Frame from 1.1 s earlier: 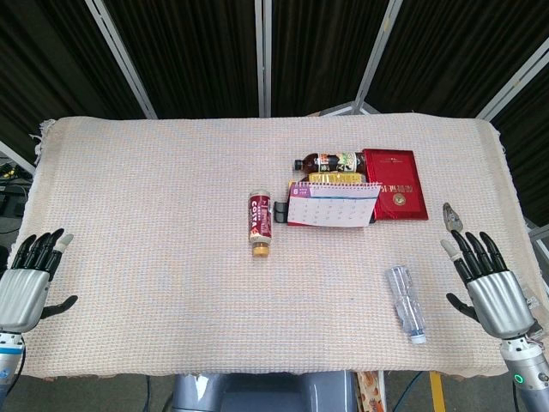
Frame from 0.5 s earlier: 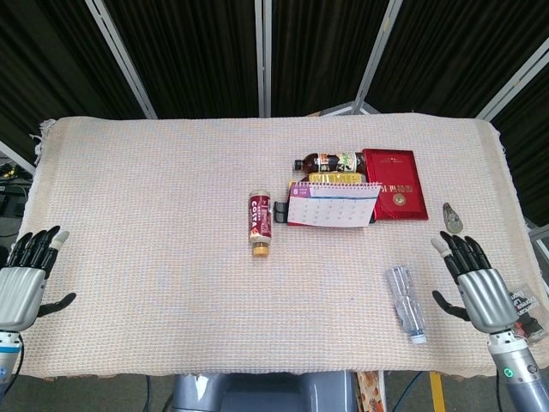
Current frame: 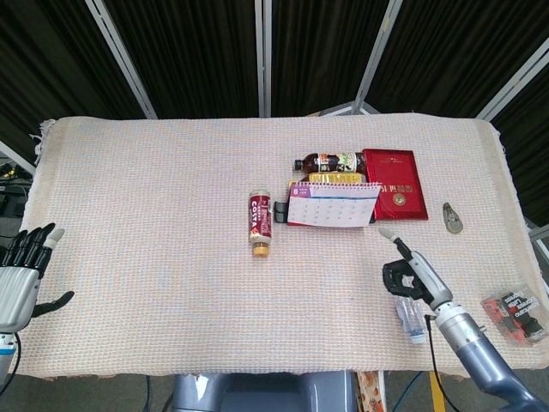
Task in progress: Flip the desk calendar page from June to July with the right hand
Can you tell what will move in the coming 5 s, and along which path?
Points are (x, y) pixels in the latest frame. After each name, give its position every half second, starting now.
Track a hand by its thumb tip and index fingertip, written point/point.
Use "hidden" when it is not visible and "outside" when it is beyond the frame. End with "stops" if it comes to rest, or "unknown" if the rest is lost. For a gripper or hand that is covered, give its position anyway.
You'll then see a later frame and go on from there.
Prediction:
spiral-bound desk calendar: (333, 204) (333, 204) (333, 204) (333, 204) (333, 204) (332, 204) (330, 202) (325, 196) (324, 190) (331, 176) (330, 181)
right robot hand: (396, 292)/(379, 229) (359, 289)/(344, 235) (359, 276)/(349, 226) (363, 272)/(356, 224) (361, 268)/(355, 221) (356, 265)/(350, 219) (345, 261)/(338, 214) (332, 241)/(327, 201) (324, 201)/(327, 179) (348, 190)/(340, 164) (343, 198)/(344, 159)

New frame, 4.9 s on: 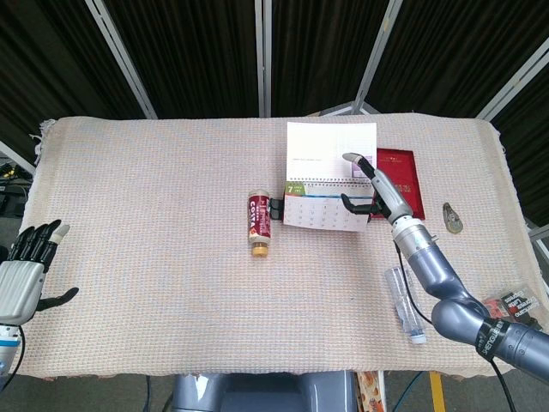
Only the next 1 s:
spiral-bound desk calendar: (329, 176) (331, 203) (328, 199)
right robot hand: (342, 195)/(343, 155) (347, 213)/(347, 172) (341, 201)/(341, 154)

